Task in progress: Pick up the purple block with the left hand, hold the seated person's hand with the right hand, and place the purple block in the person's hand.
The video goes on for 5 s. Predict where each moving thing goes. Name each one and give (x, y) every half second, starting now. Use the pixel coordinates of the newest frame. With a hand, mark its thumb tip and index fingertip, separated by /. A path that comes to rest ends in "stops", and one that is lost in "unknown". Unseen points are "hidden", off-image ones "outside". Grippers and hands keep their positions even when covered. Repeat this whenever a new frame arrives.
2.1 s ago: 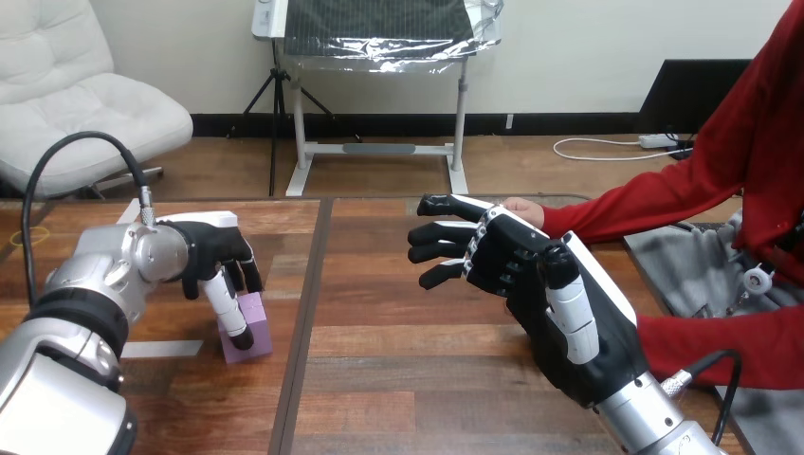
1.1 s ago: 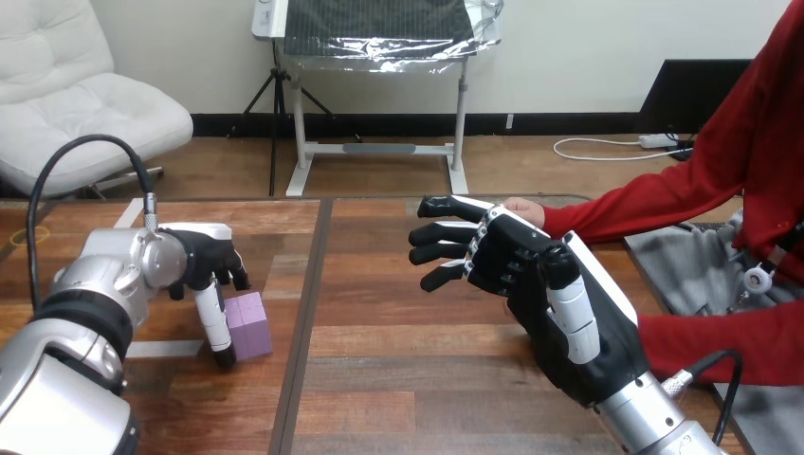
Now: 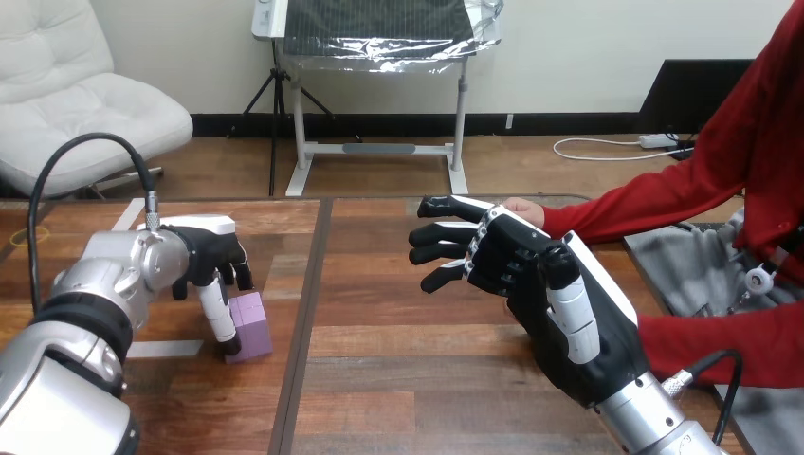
left robot hand: (232, 349)/(246, 287) (237, 342)/(242, 282) (235, 345)/(237, 283) (235, 347)/(238, 284) (238, 355)/(239, 288) (244, 360)/(242, 291) (246, 362)/(245, 291) (243, 362)/(247, 291) (244, 359)/(248, 290) (246, 354)/(249, 290) (240, 351)/(240, 287)

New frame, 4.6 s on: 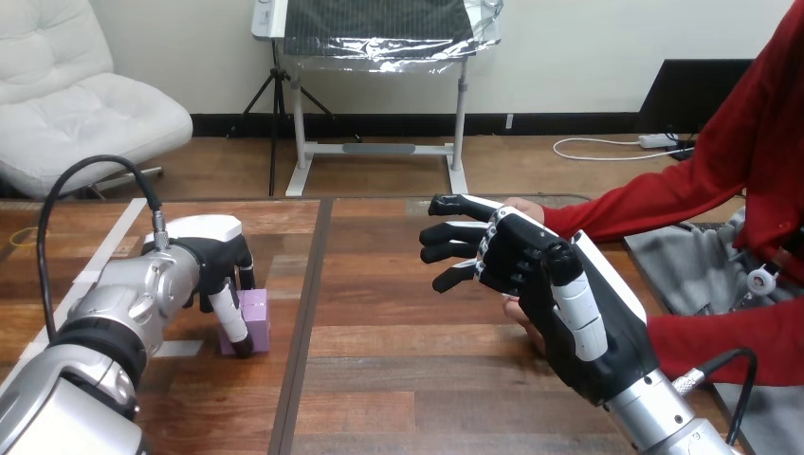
purple block: (244, 322) (235, 319) (249, 313) (274, 314) (286, 324) (286, 336) (279, 348) (256, 332) (239, 292) (244, 273) (249, 267)
left robot hand: (246, 353)/(249, 290) (238, 350)/(238, 286) (253, 344)/(248, 282) (282, 344)/(270, 284) (297, 354)/(280, 295) (300, 367)/(275, 307) (298, 380)/(264, 322) (278, 357)/(235, 305) (264, 318)/(215, 265) (271, 301)/(218, 246) (276, 296)/(223, 240)
right robot hand: (559, 250)/(431, 206) (559, 250)/(431, 206) (551, 249)/(432, 209) (542, 250)/(431, 216) (527, 253)/(431, 228) (509, 250)/(437, 231) (494, 234)/(452, 219) (504, 195)/(482, 180) (523, 161)/(505, 138) (525, 180)/(525, 141) (526, 219)/(532, 176)
human hand on the left: (485, 217)/(492, 227) (485, 217)/(492, 227) (485, 217)/(492, 227) (485, 217)/(494, 224) (484, 218)/(497, 218) (484, 219)/(499, 214) stops

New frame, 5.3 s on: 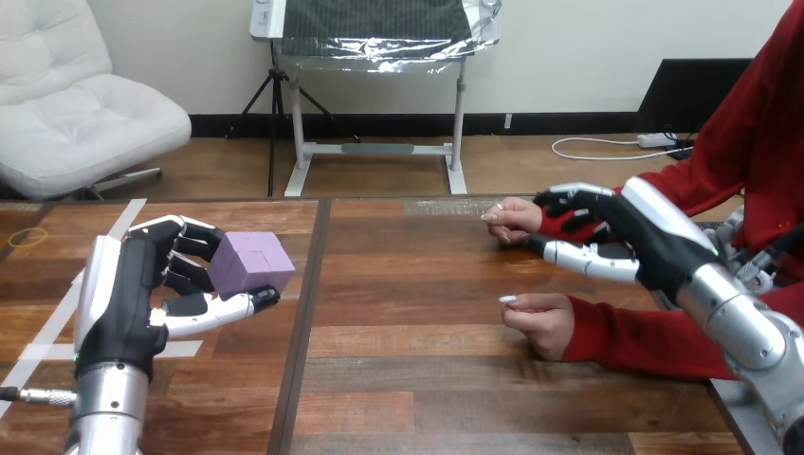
right robot hand: (528, 241)/(534, 199) (536, 255)/(548, 221) (550, 259)/(562, 234) (559, 266)/(574, 245) (560, 303)/(574, 266) (573, 337)/(587, 271) (589, 357)/(591, 277) (605, 378)/(595, 283) (613, 386)/(599, 286) (614, 385)/(601, 294) (613, 382)/(604, 301)

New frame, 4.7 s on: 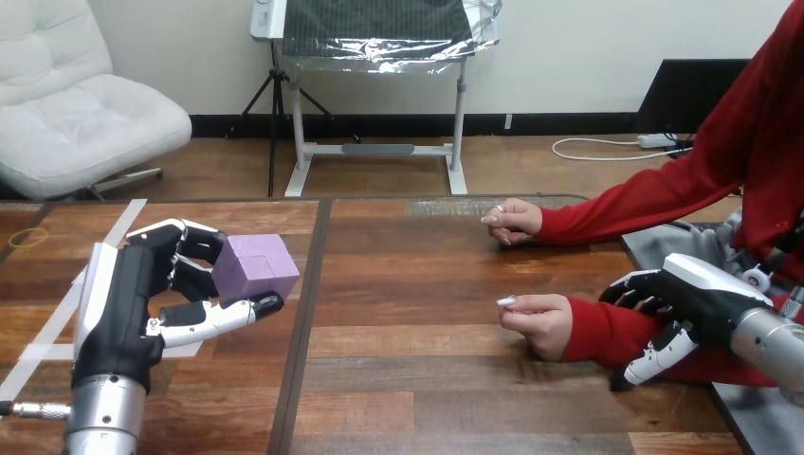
purple block: (255, 269) (255, 269) (253, 269) (250, 268) (248, 268) (248, 268) (256, 263) (275, 251) (307, 241) (340, 232) (371, 224)
left robot hand: (281, 302)/(227, 240) (281, 302)/(227, 240) (279, 302)/(225, 240) (277, 301)/(223, 240) (275, 300)/(221, 240) (274, 300)/(220, 240) (281, 292)/(229, 236) (299, 279)/(249, 226) (328, 267)/(281, 218) (360, 259)/(314, 209) (391, 250)/(346, 200)
right robot hand: (613, 385)/(601, 299) (613, 380)/(607, 302) (610, 370)/(614, 302) (608, 363)/(620, 301) (607, 362)/(622, 299) (606, 361)/(621, 297) (602, 359)/(617, 294) (595, 355)/(611, 291) (587, 349)/(603, 284) (572, 339)/(590, 274) (553, 328)/(574, 264)
human hand on the right: (498, 303)/(500, 319) (494, 304)/(499, 322) (489, 307)/(495, 325) (487, 304)/(493, 322) (488, 297)/(495, 315) (488, 295)/(494, 313) (482, 291)/(487, 311) (478, 282)/(475, 303) (476, 261)/(459, 296) (471, 240)/(441, 289) (464, 220)/(424, 281)

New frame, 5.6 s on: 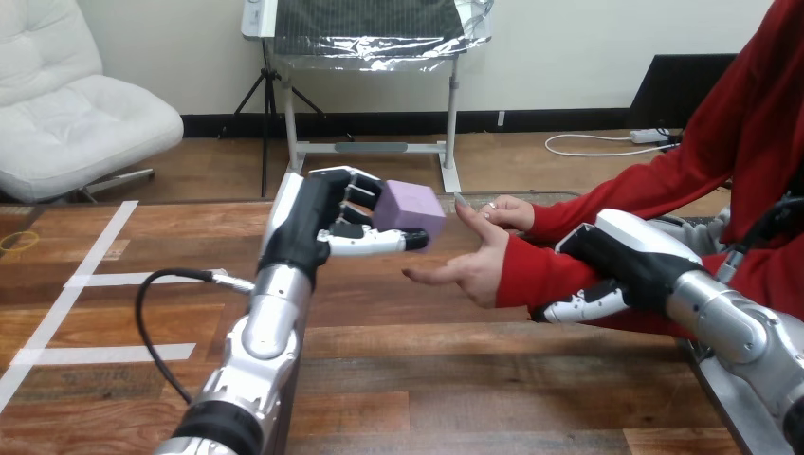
purple block: (408, 214) (425, 217) (439, 221) (442, 223) (444, 227) (445, 231) (446, 233) (448, 232) (451, 241) (453, 268) (465, 283)
left robot hand: (428, 239)/(384, 189) (444, 242)/(401, 191) (458, 244)/(415, 193) (460, 248)/(418, 196) (462, 252)/(420, 200) (466, 256)/(421, 203) (475, 257)/(423, 204) (480, 236)/(429, 197) (451, 207)/(428, 188) (424, 205)/(411, 190) (405, 206)/(399, 189)
right robot hand: (531, 315)/(555, 253) (526, 308)/(551, 245) (521, 303)/(548, 239) (521, 303)/(548, 239) (522, 304)/(548, 239) (521, 306)/(548, 240) (511, 304)/(540, 238) (484, 281)/(511, 224) (472, 257)/(479, 215) (471, 264)/(464, 228) (477, 259)/(461, 223)
human hand on the right: (456, 197)/(403, 271) (448, 197)/(417, 267) (442, 196)/(427, 265) (442, 199)/(429, 268) (442, 204)/(431, 272) (441, 207)/(433, 276) (441, 209)/(434, 277) (445, 209)/(438, 276) (450, 215)/(441, 282) (449, 243)/(446, 309) (462, 258)/(459, 322)

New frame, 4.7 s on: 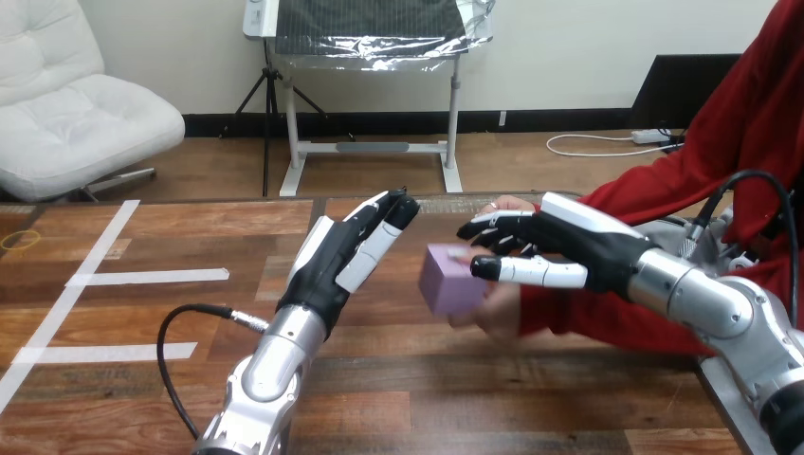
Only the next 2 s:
purple block: (454, 279) (473, 286) (492, 293) (502, 293) (506, 290)
left robot hand: (413, 204)/(404, 191) (400, 208)/(395, 187) (387, 213)/(386, 184) (362, 231)/(368, 196) (329, 259)/(344, 219)
right robot hand: (471, 266)/(457, 234) (481, 254)/(464, 217) (490, 241)/(470, 199) (495, 247)/(468, 192) (498, 264)/(461, 192)
human hand on the right: (448, 254)/(448, 319) (472, 260)/(466, 323) (495, 266)/(483, 328) (506, 268)/(492, 327) (509, 266)/(495, 324)

